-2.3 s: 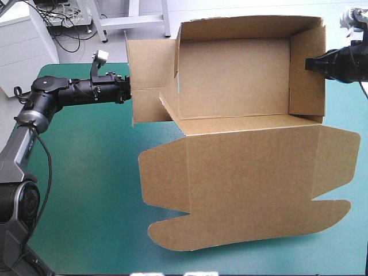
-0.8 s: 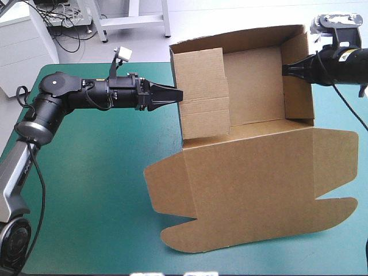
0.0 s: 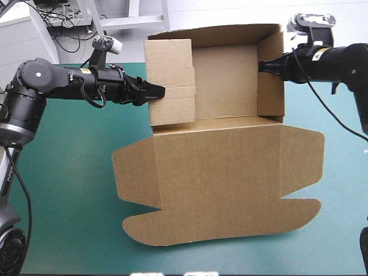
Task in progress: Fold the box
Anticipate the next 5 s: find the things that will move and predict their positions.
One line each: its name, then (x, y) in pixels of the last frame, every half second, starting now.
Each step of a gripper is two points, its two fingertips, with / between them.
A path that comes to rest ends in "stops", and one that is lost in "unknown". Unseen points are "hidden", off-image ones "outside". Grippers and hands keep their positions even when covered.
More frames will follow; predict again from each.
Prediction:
brown cardboard box: (217, 139) (193, 139) (189, 139) (190, 141) (190, 144) (191, 170) (194, 186) stops
left gripper: (164, 90)/(164, 95) (146, 87)/(145, 93) (141, 87)/(137, 94) (138, 92)/(133, 96) (134, 96)/(128, 97) (139, 114)/(133, 114) (146, 130)/(141, 130) (154, 133)/(138, 131) (156, 130)/(132, 127) (137, 110)/(120, 117) (113, 98)/(101, 113)
right gripper: (274, 73)/(281, 73) (248, 77)/(255, 77) (244, 77)/(251, 77) (243, 78)/(250, 78) (242, 82)/(249, 82) (239, 105)/(245, 104) (238, 121)/(243, 120) (232, 123)/(247, 122) (227, 120)/(251, 118) (231, 108)/(250, 106) (234, 100)/(250, 98)

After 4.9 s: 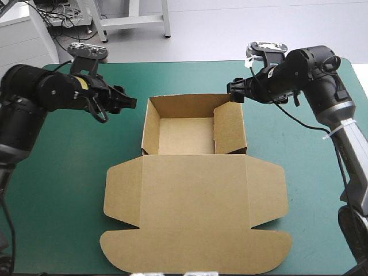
brown cardboard box: (195, 187) (195, 187) (196, 187) (197, 186) (229, 169) (287, 147) (302, 144) (308, 145) (312, 145) stops
left gripper: (122, 95)/(112, 109) (86, 109)/(70, 123) (81, 158)/(70, 171) (78, 206)/(70, 219) (78, 206)/(70, 219) (77, 206)/(70, 219) (76, 205)/(69, 218) (76, 205)/(68, 218) (76, 204)/(68, 217) (76, 205)/(69, 218) (76, 218)/(68, 231)
right gripper: (234, 99)/(249, 97) (235, 105)/(255, 103) (237, 116)/(249, 114) (239, 126)/(244, 125) (260, 104)/(265, 102) (342, 100)/(348, 101) outside outside outside (310, 89)/(331, 91) (299, 135)/(319, 139)

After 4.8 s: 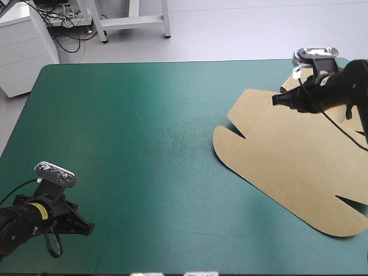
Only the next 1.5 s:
left gripper: (77, 206)/(70, 219) (76, 230)/(67, 243) (82, 237)/(73, 250) (85, 232)/(76, 247)
right gripper: (293, 104)/(314, 107) (305, 170)/(324, 175) (304, 221)/(323, 225) (305, 228)/(324, 233)

